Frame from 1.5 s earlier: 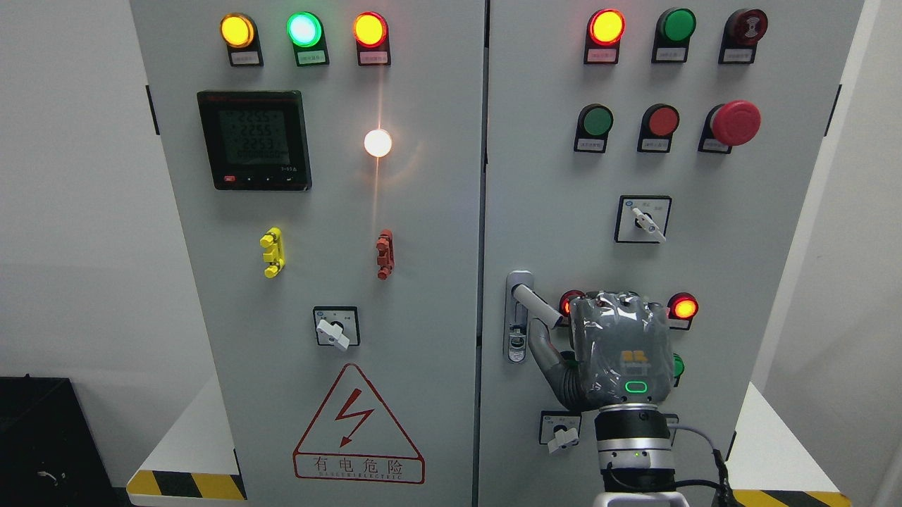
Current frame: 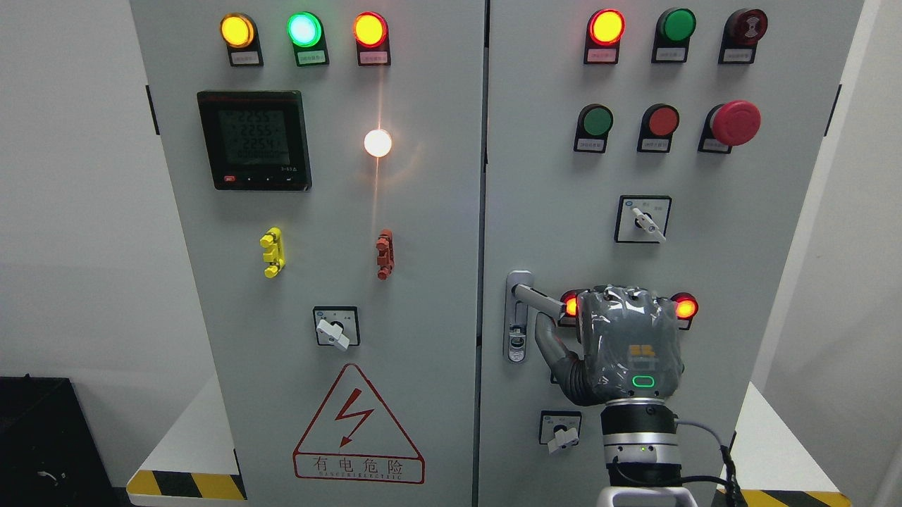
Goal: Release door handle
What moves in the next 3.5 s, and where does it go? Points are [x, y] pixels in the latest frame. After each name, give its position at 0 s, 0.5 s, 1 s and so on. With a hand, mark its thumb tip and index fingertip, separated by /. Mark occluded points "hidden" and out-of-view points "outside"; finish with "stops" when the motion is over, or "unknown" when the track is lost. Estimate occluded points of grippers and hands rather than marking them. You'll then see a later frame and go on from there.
gray robot hand: [543, 317]/[576, 301] [545, 320]/[579, 305] [547, 323]/[581, 309] [550, 327]/[583, 313] [555, 360]/[586, 349] [576, 393]/[611, 365] [624, 379]/[662, 307] [642, 367]/[688, 281]

